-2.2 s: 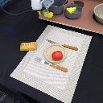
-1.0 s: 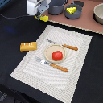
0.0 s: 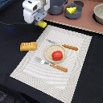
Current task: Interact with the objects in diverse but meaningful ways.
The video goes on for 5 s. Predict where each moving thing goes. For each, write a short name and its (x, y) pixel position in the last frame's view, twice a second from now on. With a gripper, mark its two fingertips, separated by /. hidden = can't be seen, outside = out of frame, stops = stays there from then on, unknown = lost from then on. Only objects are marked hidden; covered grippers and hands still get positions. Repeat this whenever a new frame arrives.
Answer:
yellow butter box: (41, 24) (40, 26) (39, 28) (38, 30) stops
gripper: (37, 22)/(40, 20) (36, 26)/(40, 23) (34, 30)/(39, 26) (33, 28)/(42, 22) (35, 21)/(44, 14) (35, 25)/(44, 18) (38, 29)/(47, 21) (32, 39)/(41, 30) (28, 46)/(35, 36) (29, 47)/(32, 36) (29, 48)/(31, 38)

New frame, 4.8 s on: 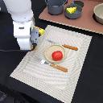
toy bread loaf: (28, 47) (28, 47) (29, 47) (29, 47) (23, 46) (14, 47) (8, 53) (6, 58) (8, 62) (9, 64) (9, 65)
gripper: (30, 47)/(31, 37) (28, 50)/(29, 39) (28, 51)/(28, 41) (28, 50)/(28, 44) (24, 48)/(24, 41) (12, 48)/(13, 42) (4, 55)/(7, 48) (2, 60)/(6, 53) (5, 65)/(8, 57) (6, 69)/(11, 57) (11, 63)/(14, 50)

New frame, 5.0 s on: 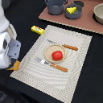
gripper: (11, 63)/(14, 50) (24, 53)/(25, 41) (39, 43)/(37, 32) (50, 44)/(46, 32) (56, 50)/(53, 38) (59, 54)/(57, 41) (55, 58)/(54, 45) (54, 60)/(55, 46) (54, 60)/(56, 47) (53, 61)/(56, 48) (53, 61)/(57, 49)

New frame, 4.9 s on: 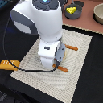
red toy fruit: hidden hidden (60, 55) (56, 48) (51, 41) (45, 38) (38, 37) (34, 38) (32, 40) (30, 41) (30, 42)
gripper: (53, 61)/(57, 49) (55, 58)/(58, 51) (57, 56)/(61, 49) (55, 49)/(59, 42) (49, 43)/(53, 37) (42, 39)/(46, 33) (35, 38)/(39, 33) (31, 39)/(35, 34) (28, 41)/(33, 35) (26, 42)/(31, 37) (25, 44)/(32, 36)

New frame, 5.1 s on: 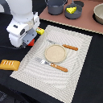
gripper: (25, 44)/(33, 36) (28, 35)/(37, 27) (35, 22)/(44, 15) (42, 16)/(48, 8) (49, 6)/outside (53, 0)/outside outside (52, 2)/outside (51, 4)/outside (50, 7)/(55, 0) (50, 9)/(56, 3)

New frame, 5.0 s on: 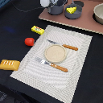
gray two-handled pot: (56, 6) (56, 6) (56, 6) (56, 6) (57, 6) (57, 6) (56, 6) (53, 5) (51, 3) (51, 1) (50, 2)
gripper: (50, 9)/(56, 3) (49, 10)/(55, 4) (49, 11)/(55, 4) (51, 9)/(54, 6) (52, 8)/(52, 7) (52, 8)/(52, 7) (51, 7)/(51, 7) (48, 6)/(48, 6) (48, 5)/(48, 5) (48, 2)/(48, 2) (47, 5)/(47, 5)

